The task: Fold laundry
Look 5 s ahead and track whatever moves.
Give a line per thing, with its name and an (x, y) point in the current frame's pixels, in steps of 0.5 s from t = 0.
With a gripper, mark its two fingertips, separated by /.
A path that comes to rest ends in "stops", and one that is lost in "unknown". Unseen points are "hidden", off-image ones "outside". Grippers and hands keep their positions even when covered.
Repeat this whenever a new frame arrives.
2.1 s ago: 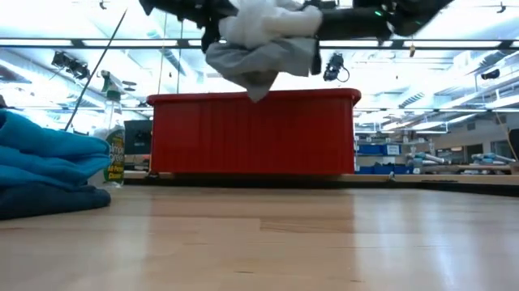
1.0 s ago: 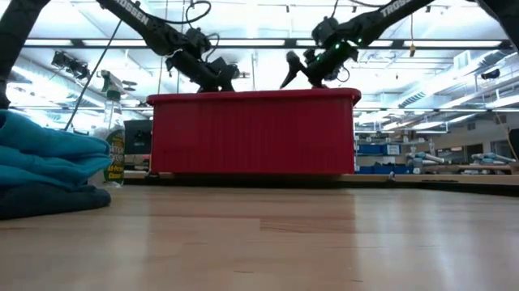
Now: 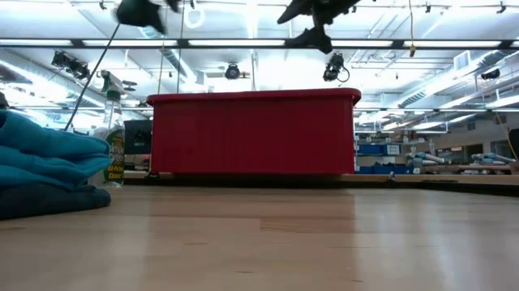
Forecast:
turquoise towel: (37, 151) (37, 151) (123, 160) (222, 159) (237, 161) (255, 100) (273, 38) (268, 27) (251, 78) hidden hidden
dark navy towel: (34, 200) (34, 200) (97, 200) (206, 193) (220, 193) (240, 134) (261, 74) (268, 49) hidden hidden hidden
robot's left gripper: (167, 35)/(180, 15) outside/(12, 96) (109, 210)/(136, 184) (193, 98)/(216, 74) (163, 183)/(187, 162) (215, 215)/(232, 195) (249, 118)/(249, 118) (263, 33)/(263, 33) (232, 108)/(234, 107) (221, 107)/(231, 99) (241, 50)/(241, 37)
robot's right gripper: (277, 20)/(284, 45) (280, 4)/(289, 32) (318, 17)/(326, 42) (332, 81)/(344, 104) (317, 141)/(336, 170) (284, 162)/(302, 201) (265, 96)/(266, 103) (261, 7)/(261, 12) (251, 90)/(251, 92) (268, 98)/(279, 113) (298, 54)/(302, 65)

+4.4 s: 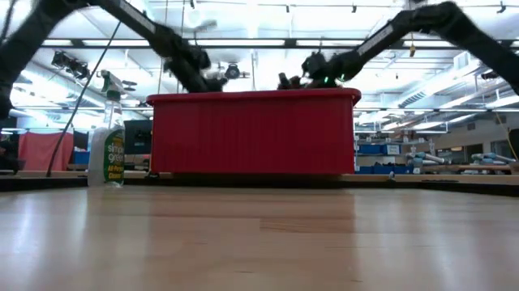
robot's left gripper: (219, 125)/(229, 118) (236, 54)/(239, 42) (251, 108)/(253, 104) (254, 48)/(256, 44) outside (193, 37)/(193, 37) (162, 53)/(162, 53) (139, 60)/(138, 60) (139, 65)/(138, 64) stops
robot's right gripper: (261, 104)/(269, 121) (290, 58)/(297, 70) (318, 103)/(322, 106) (326, 68)/(328, 72) outside outside (423, 32)/(423, 32) (423, 62)/(423, 62) (423, 63)/(420, 66) stops

